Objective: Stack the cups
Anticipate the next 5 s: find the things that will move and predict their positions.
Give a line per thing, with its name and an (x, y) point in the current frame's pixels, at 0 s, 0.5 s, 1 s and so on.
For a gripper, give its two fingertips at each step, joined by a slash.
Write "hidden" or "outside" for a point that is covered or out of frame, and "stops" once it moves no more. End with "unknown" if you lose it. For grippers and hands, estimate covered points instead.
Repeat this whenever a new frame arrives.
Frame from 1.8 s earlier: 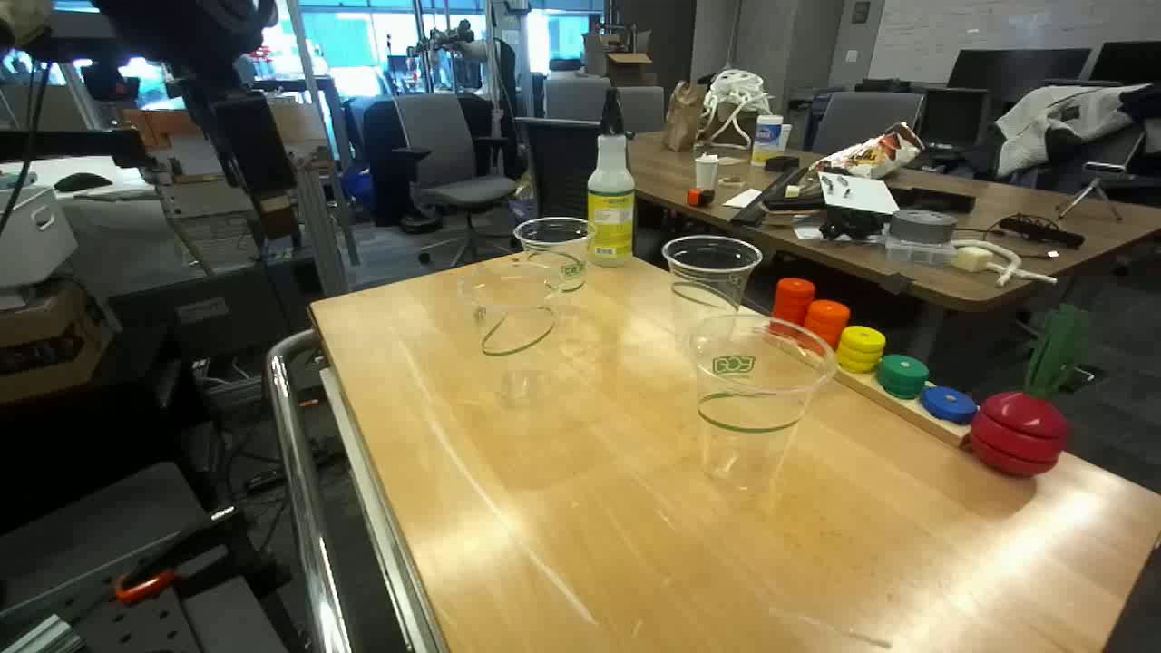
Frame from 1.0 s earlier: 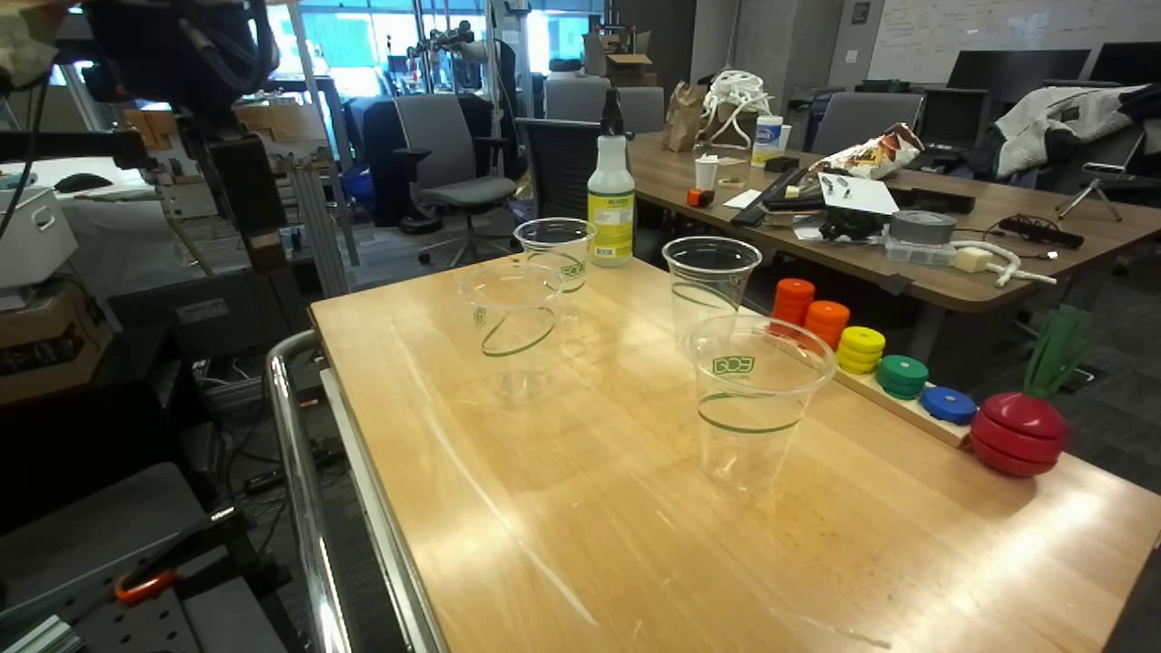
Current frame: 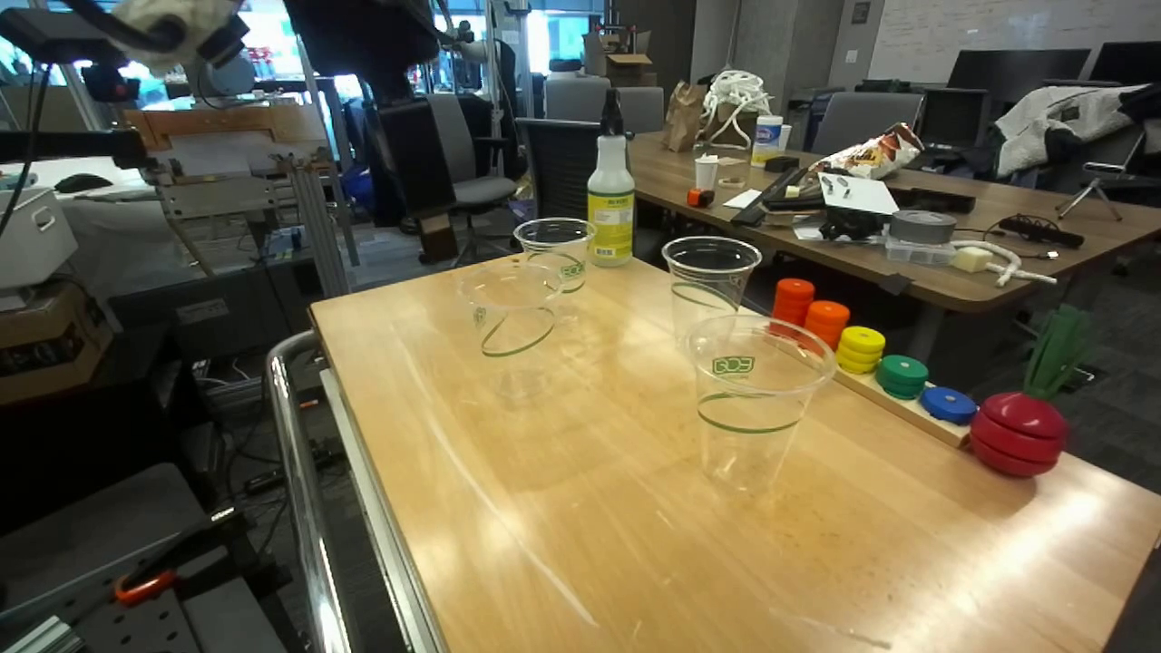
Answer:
clear plastic cup: (515, 334) (517, 332) (518, 331) (525, 319) (542, 285) (559, 251) (658, 196) (746, 166) (755, 241) (755, 318) (756, 372)
black robot gripper: (443, 259)/(432, 241) (481, 293)/(469, 273) (519, 326)/(507, 304) (546, 333)/(535, 311) (551, 287)/(546, 271) (557, 241)/(556, 231) (646, 184)/(647, 174) (726, 156)/(728, 145) (735, 241)/(738, 226) (737, 318)/(741, 303) (751, 361)/(754, 345)

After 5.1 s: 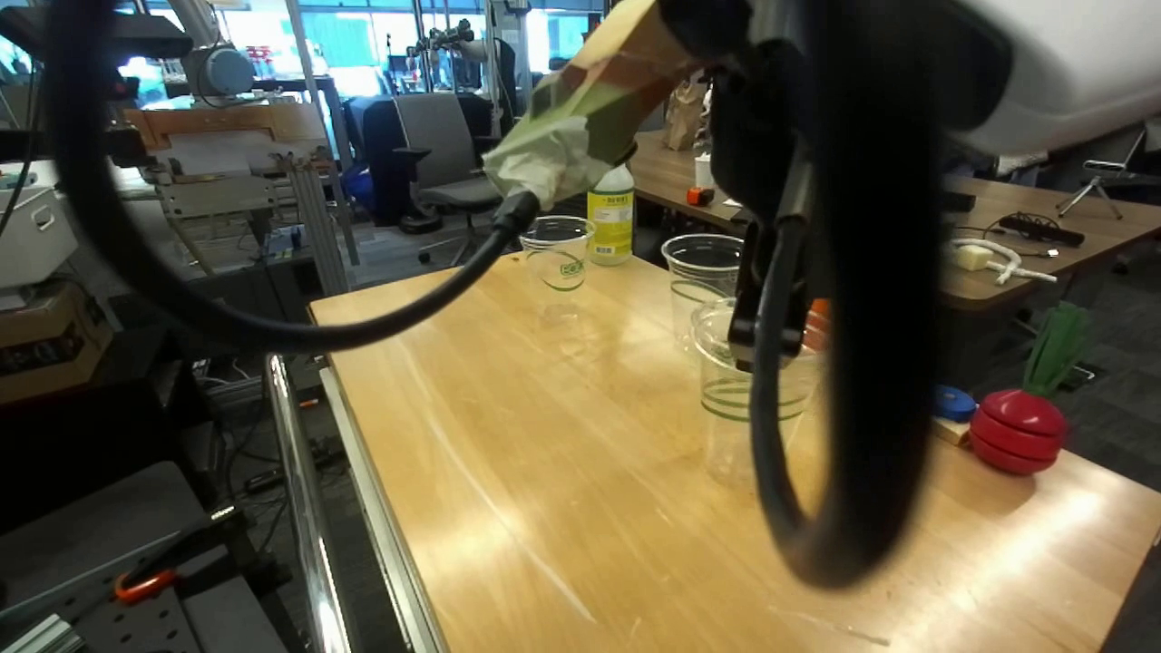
clear plastic cup: (757, 385) (757, 391) (757, 394) (757, 394) (757, 394) (744, 364) (731, 334) (723, 209) (713, 145) (722, 216) (724, 219)
clear plastic cup: (757, 401) (757, 401) (757, 401) (757, 401) (757, 401) (744, 371) (731, 341) (724, 216) (713, 152) (722, 223) (724, 226)
black robot gripper: (755, 370)/(758, 354) (763, 374)/(756, 347) (760, 386)/(750, 352) (752, 403)/(743, 363) (744, 419)/(737, 374) (734, 371)/(731, 343) (724, 323)/(726, 312) (715, 187)/(715, 178) (706, 123)/(708, 116) (719, 200)/(720, 192) (720, 203)/(722, 195)

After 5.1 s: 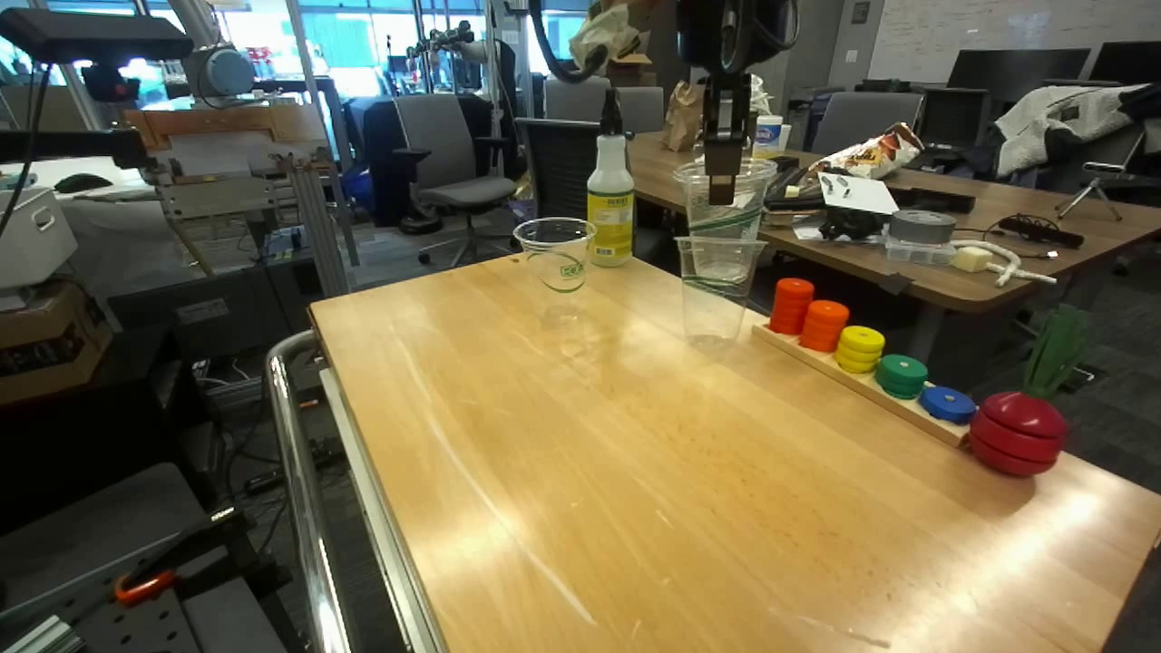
clear plastic cup: (724, 219) (730, 261) (717, 287) (717, 287) (717, 287) (717, 287) (715, 287) (701, 272) (659, 187) (617, 123) (570, 139)
clear plastic cup: (724, 227) (728, 267) (717, 292) (717, 292) (717, 292) (717, 292) (714, 292) (699, 277) (659, 193) (617, 128) (570, 144)
clear plastic cup: (717, 294) (723, 298) (717, 298) (717, 298) (717, 298) (717, 298) (714, 298) (699, 283) (659, 199) (617, 136) (570, 151)
black robot gripper: (720, 203)/(722, 196) (741, 216)/(737, 207) (751, 225)/(738, 209) (738, 242)/(729, 222) (706, 256)/(704, 234) (691, 278)/(693, 253) (699, 291)/(704, 268) (700, 254)/(703, 245) (660, 172)/(662, 165) (619, 110)/(620, 105) (575, 127)/(574, 122)

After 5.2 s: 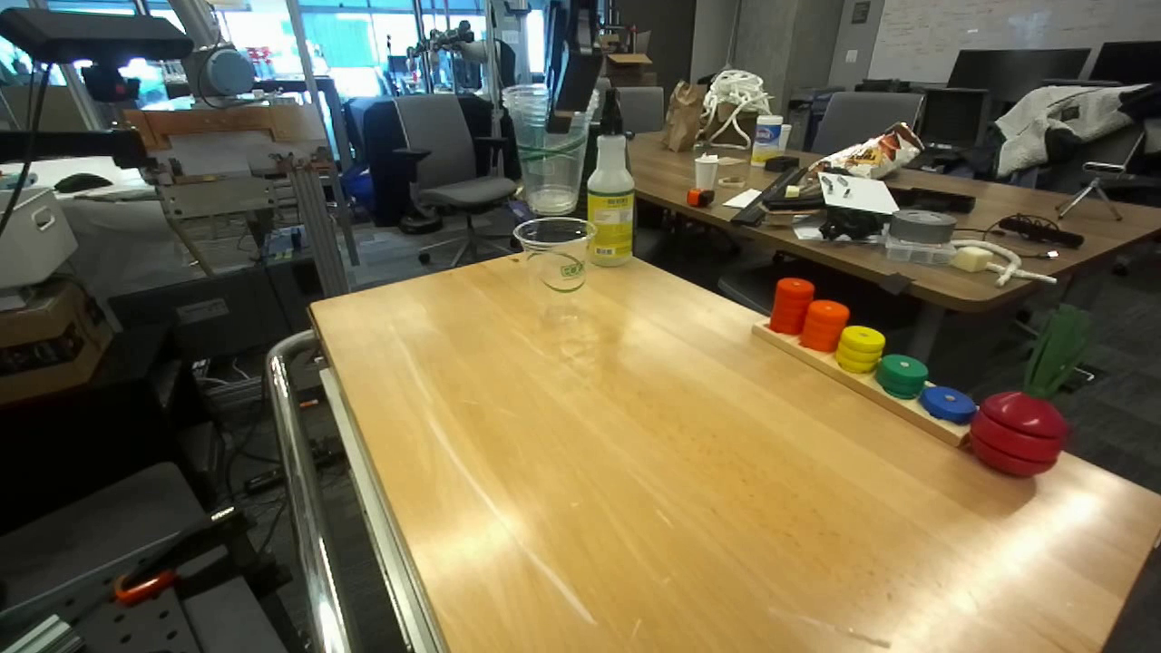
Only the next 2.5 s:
clear plastic cup: (551, 145) (541, 188) (534, 202) (548, 249) (551, 259) (556, 259)
clear plastic cup: (551, 151) (541, 193) (534, 207) (548, 253) (551, 263) (556, 263)
clear plastic cup: (551, 158) (541, 199) (536, 213) (548, 257) (551, 267) (556, 267)
black robot gripper: (557, 134)/(555, 129) (545, 178)/(543, 171) (540, 193)/(535, 184) (558, 206)/(538, 188) (587, 145)/(550, 134) (599, 47)/(565, 37)

